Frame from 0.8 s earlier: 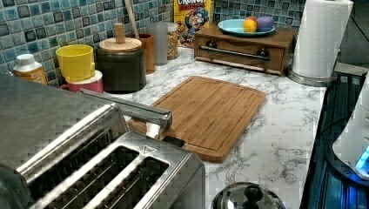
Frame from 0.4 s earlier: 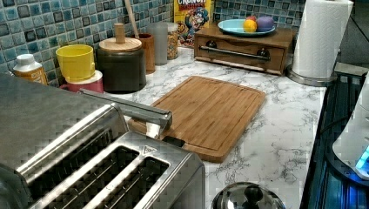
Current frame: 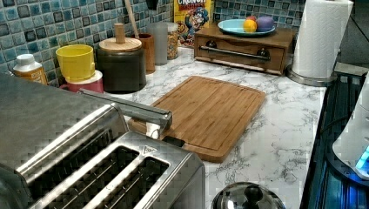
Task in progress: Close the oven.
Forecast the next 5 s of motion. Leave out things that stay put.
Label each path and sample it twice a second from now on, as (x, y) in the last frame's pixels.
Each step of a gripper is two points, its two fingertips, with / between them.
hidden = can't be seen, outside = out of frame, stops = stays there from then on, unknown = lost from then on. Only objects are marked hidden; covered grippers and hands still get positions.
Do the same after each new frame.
toaster oven door: (110, 126) (110, 126) (110, 126) (110, 126) (110, 126) (110, 126) (110, 125) (109, 125) (109, 125) (102, 121) (95, 117)
black robot gripper: (151, 9)/(154, 9) (140, 38)/(143, 38) (134, 63)/(137, 62) (135, 80)/(138, 79) (136, 96)/(140, 96) (131, 101)/(134, 102) (126, 106)/(129, 107) (124, 109)/(128, 110) (126, 111)/(130, 113) (112, 103)/(116, 105) (97, 96)/(101, 97)

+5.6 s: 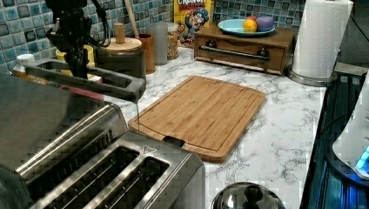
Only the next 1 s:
toaster oven door: (86, 113) (80, 113) (77, 113)
black robot gripper: (80, 86)/(84, 87) (73, 80)/(77, 81) (69, 77)/(73, 78)

